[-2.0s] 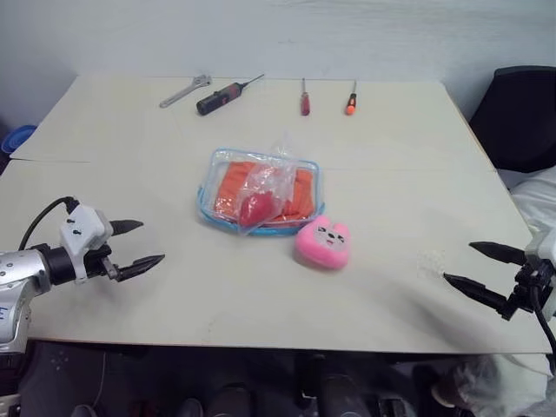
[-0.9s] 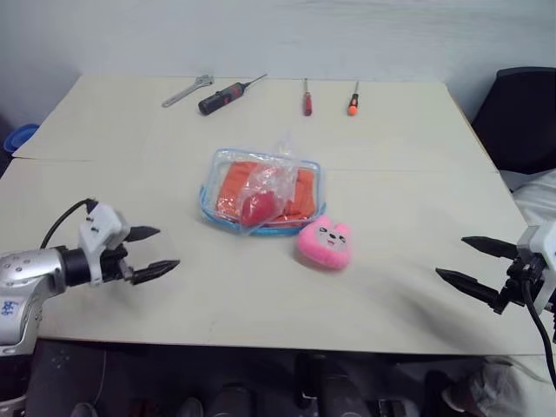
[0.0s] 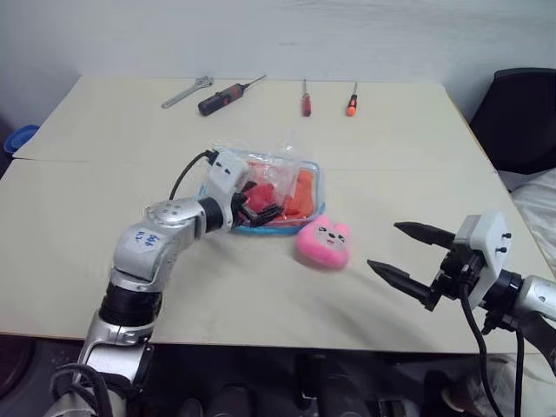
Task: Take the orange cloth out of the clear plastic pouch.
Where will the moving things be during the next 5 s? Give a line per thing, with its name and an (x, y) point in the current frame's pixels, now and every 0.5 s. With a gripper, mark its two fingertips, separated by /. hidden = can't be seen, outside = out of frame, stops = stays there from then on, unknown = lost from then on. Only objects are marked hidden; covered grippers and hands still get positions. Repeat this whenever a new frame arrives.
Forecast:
red object in clear plastic bag: (268, 183) (277, 182) (280, 177) (205, 179) (113, 184) (109, 197) (112, 195) (112, 195) (112, 195) (114, 194) (116, 192)
clear pouch with blue trim: (263, 192) (270, 192) (270, 192) (273, 191) (276, 190) (273, 191) (275, 190) (277, 190) (275, 196) (276, 193) (277, 190)
orange cloth: (266, 192) (273, 191) (273, 191) (275, 191) (279, 190) (275, 190) (277, 189) (280, 189) (279, 196) (279, 193) (281, 189)
pink plush bunny charm: (324, 242) (330, 243) (330, 243) (332, 243) (335, 243) (332, 243) (334, 243) (335, 243) stops
left gripper: (257, 182)/(283, 208) (261, 178)/(288, 201) (271, 189)/(286, 206) (197, 194)/(214, 205) (106, 202)/(128, 208) (72, 194)/(109, 207) (236, 202)/(238, 242) (239, 198)/(239, 226) (249, 224)/(249, 228) (254, 220)/(253, 235) (264, 213)/(261, 248)
right gripper: (394, 224)/(367, 261) (394, 221)/(367, 258) (394, 220)/(366, 257) (375, 219)/(353, 258) (353, 217)/(338, 260) (359, 225)/(343, 265) (368, 229)/(349, 270) (384, 236)/(359, 275) (384, 239)/(360, 278) (383, 245)/(360, 284) (382, 253)/(361, 293)

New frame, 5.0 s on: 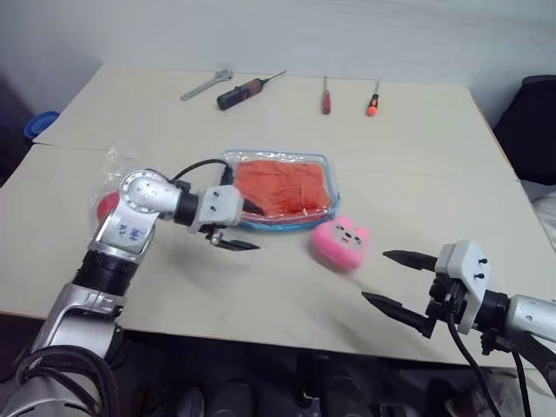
clear pouch with blue trim: (277, 190) (271, 191) (273, 190) (277, 189) (268, 191) (267, 189) (291, 182) (299, 195) (297, 196) (302, 197) (303, 197)
orange cloth: (281, 189) (274, 190) (275, 190) (280, 189) (271, 190) (270, 189) (293, 182) (301, 196) (300, 197) (305, 198) (306, 198)
pink plush bunny charm: (340, 243) (336, 243) (325, 248) (301, 252) (301, 248) (298, 246) (259, 235) (177, 217) (189, 228) (198, 217) (198, 215)
left gripper: (264, 213)/(261, 248) (352, 233)/(338, 265) (322, 251)/(321, 255) (300, 255)/(298, 262) (301, 252)/(299, 259) (297, 249)/(295, 256) (251, 241)/(250, 248) (169, 220)/(169, 226) (196, 232)/(201, 255) (233, 195)/(234, 226) (269, 202)/(268, 221)
right gripper: (382, 253)/(361, 293) (392, 248)/(367, 287) (381, 227)/(357, 265) (344, 195)/(334, 223) (333, 198)/(328, 218) (323, 202)/(325, 208) (337, 210)/(338, 215) (355, 220)/(357, 224) (359, 219)/(352, 243) (358, 246)/(342, 284) (356, 249)/(338, 286)

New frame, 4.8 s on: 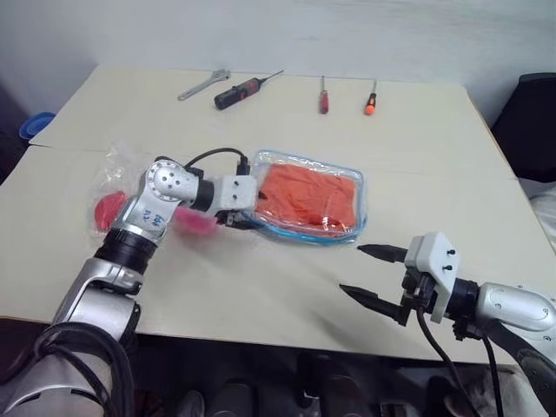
clear pouch with blue trim: (302, 197) (305, 197) (312, 199) (312, 198) (313, 197) (310, 192) (312, 189) (315, 188) (299, 182) (292, 193) (311, 220)
orange cloth: (305, 198) (308, 198) (312, 201) (311, 200) (311, 199) (310, 195) (309, 201) (308, 233) (338, 261) (414, 254) (448, 237)
pink plush bunny charm: (195, 215) (201, 216) (208, 219) (212, 220) (216, 221) (216, 222) (217, 222) (219, 222) (217, 224) (218, 230) (220, 235)
left gripper: (268, 196)/(264, 226) (272, 209)/(273, 215) (284, 208)/(286, 214) (287, 209)/(289, 215) (290, 210)/(291, 215) (289, 209)/(291, 214) (285, 202)/(287, 207) (276, 189)/(279, 193) (263, 185)/(266, 189) (259, 210)/(261, 215) (271, 240)/(273, 245)
right gripper: (356, 248)/(339, 285) (355, 251)/(336, 287) (320, 218)/(317, 231) (312, 217)/(308, 233) (304, 216)/(298, 236) (300, 220)/(297, 232) (299, 231)/(299, 235) (314, 260)/(313, 265) (371, 288)/(370, 293) (449, 281)/(447, 285) (462, 271)/(460, 276)

